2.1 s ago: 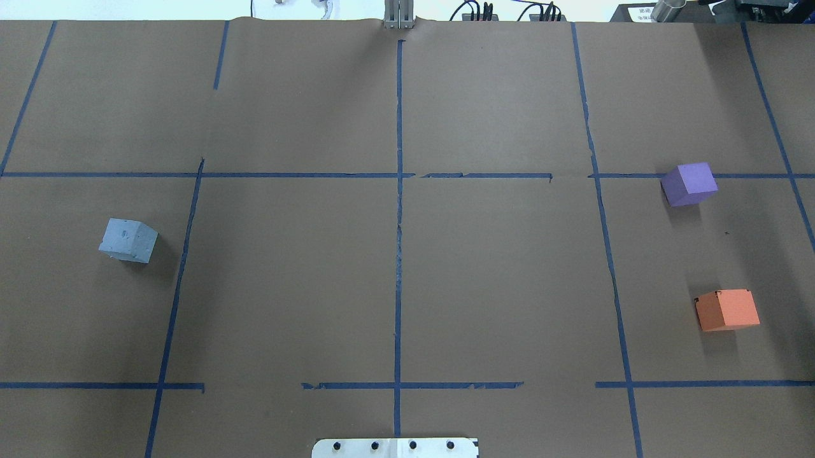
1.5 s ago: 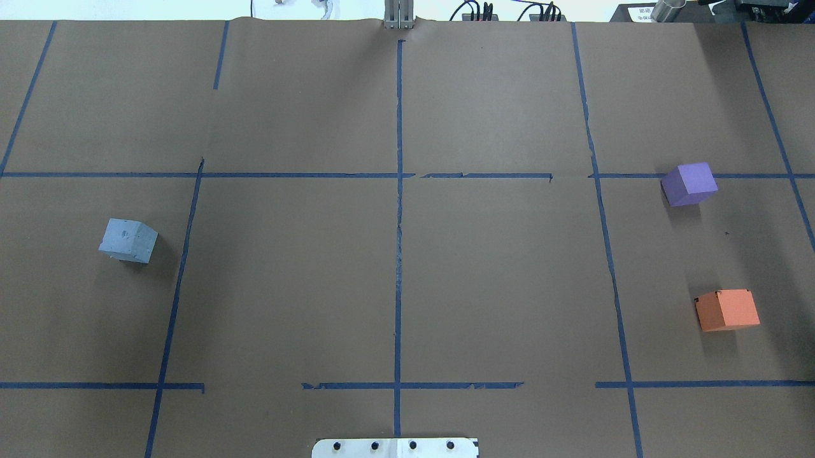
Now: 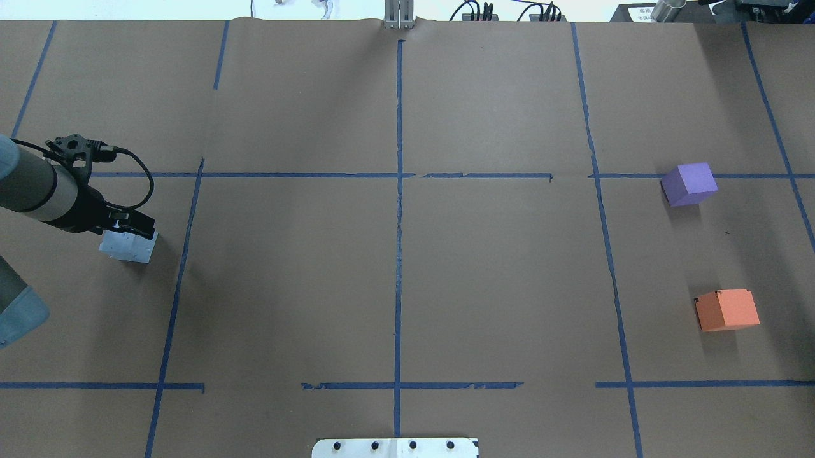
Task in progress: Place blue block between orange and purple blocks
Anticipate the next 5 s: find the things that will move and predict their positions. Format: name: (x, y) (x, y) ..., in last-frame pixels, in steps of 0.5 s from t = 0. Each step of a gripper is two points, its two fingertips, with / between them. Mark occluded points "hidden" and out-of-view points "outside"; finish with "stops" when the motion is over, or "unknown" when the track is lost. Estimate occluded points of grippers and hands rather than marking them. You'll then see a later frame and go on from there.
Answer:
light blue block: (129, 240) (133, 240) (179, 232) (273, 221) (384, 246) (404, 252) stops
robot's left gripper: (105, 228)/(151, 233) (116, 237)/(162, 243) (162, 223)/(187, 226) (273, 219)/(299, 218) (382, 244)/(407, 242) (381, 248)/(422, 246) (355, 214)/(404, 213) (180, 148)/(233, 159) outside outside outside
robot's right gripper: outside outside outside outside outside outside outside outside outside (771, 158)/outside (595, 167)/(641, 160)

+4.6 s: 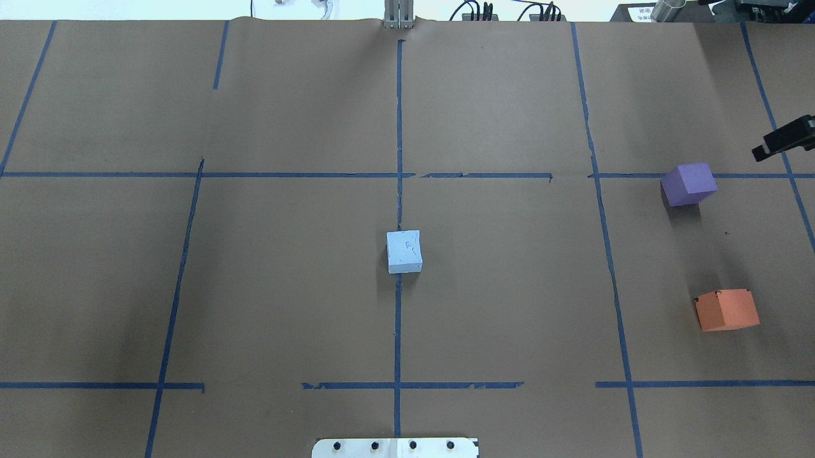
light blue block: (404, 252) (404, 252) (404, 252) (404, 252) (404, 252) (452, 245) (536, 234) (621, 222) (707, 241) (704, 234) (700, 230)
robot's right gripper: (752, 156)/(797, 146) (570, 172)/(616, 165) (429, 199)/(477, 195) (376, 234)/(424, 229) (382, 252)/(428, 246) (385, 248)/(415, 244) (445, 218)/(470, 216) (592, 211)/(618, 209) (688, 234)/(714, 233) (696, 241)/(727, 239) (696, 229)/(742, 229)

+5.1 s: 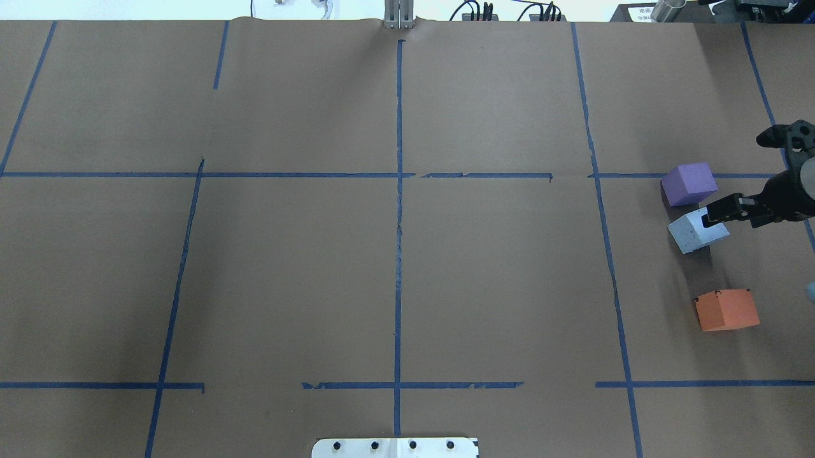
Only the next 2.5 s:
robot's right gripper: (704, 223)/(750, 223) (792, 195)/outside outside outside stops

